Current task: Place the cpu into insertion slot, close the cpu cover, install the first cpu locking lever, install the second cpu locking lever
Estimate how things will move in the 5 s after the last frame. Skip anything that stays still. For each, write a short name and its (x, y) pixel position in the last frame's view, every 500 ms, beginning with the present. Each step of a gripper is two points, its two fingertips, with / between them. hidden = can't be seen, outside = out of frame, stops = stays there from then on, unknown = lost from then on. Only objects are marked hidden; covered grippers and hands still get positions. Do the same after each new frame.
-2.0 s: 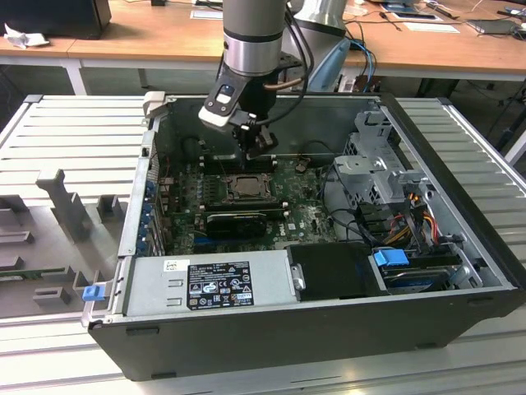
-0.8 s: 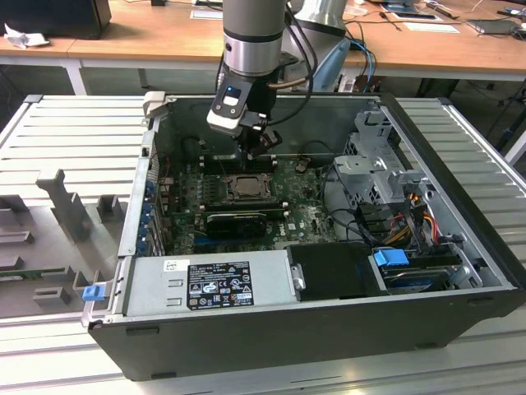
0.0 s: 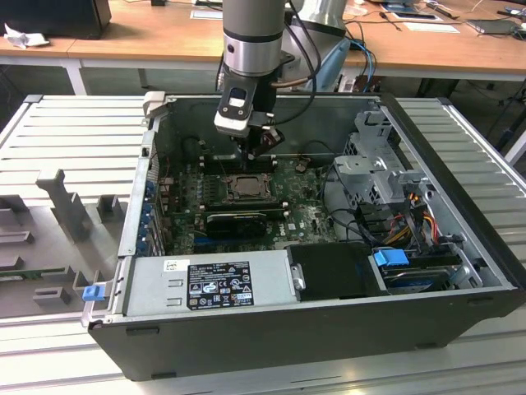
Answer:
gripper: (248, 168)/(248, 168) (248, 168)/(248, 168) (248, 168)/(248, 168) (248, 168)/(248, 168) (248, 168)/(248, 168) (248, 168)/(247, 168) (247, 168)/(247, 168) (241, 168)/(241, 168) (241, 168)/(240, 168) (235, 169)/(235, 169) (227, 169)/(227, 169)

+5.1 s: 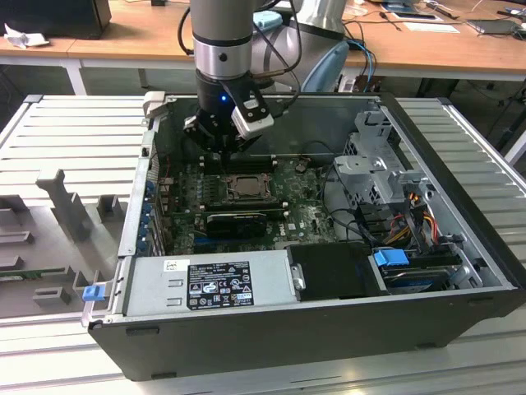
gripper: (226, 169)/(225, 169) (216, 169)/(215, 169) (211, 168)/(211, 168) (209, 165)/(208, 165) (208, 162)/(208, 162) (208, 160)/(208, 160) (208, 158)/(208, 158) (209, 156)/(208, 156) (210, 156)/(210, 156) stops

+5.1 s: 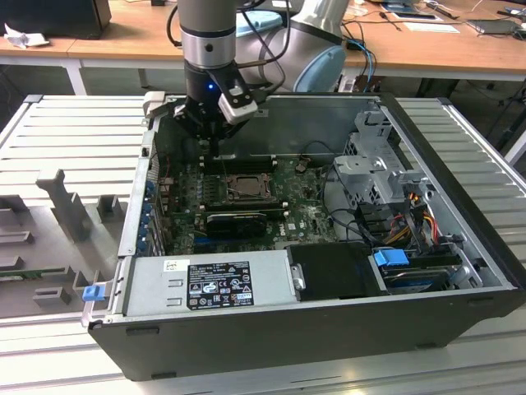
thin metal CPU locking lever: (224, 166) (224, 166) (225, 165) (225, 165) (227, 165) (233, 166) (243, 168) stops
gripper: (215, 156)/(215, 156) (216, 156)/(216, 156) (218, 155)/(218, 155) (220, 155)/(220, 155) (222, 155)/(222, 155) (224, 155)/(224, 155) (232, 155)/(232, 155) (236, 157)/(236, 157) (237, 158)/(237, 158) (238, 161)/(238, 161) (241, 162)/(241, 162)

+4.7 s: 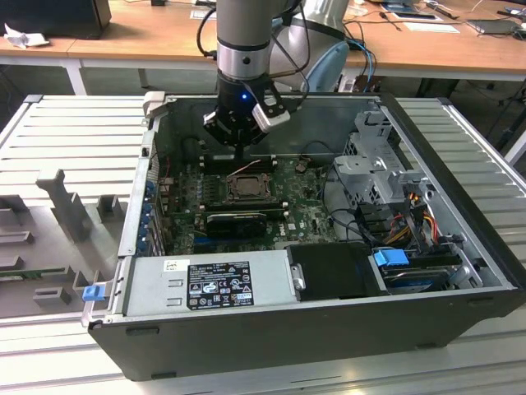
gripper: (239, 161)/(239, 161) (241, 162)/(241, 162) (244, 164)/(244, 164) (248, 165)/(248, 165) (250, 168)/(250, 168) (253, 169)/(253, 169) (254, 170)/(254, 170) stops

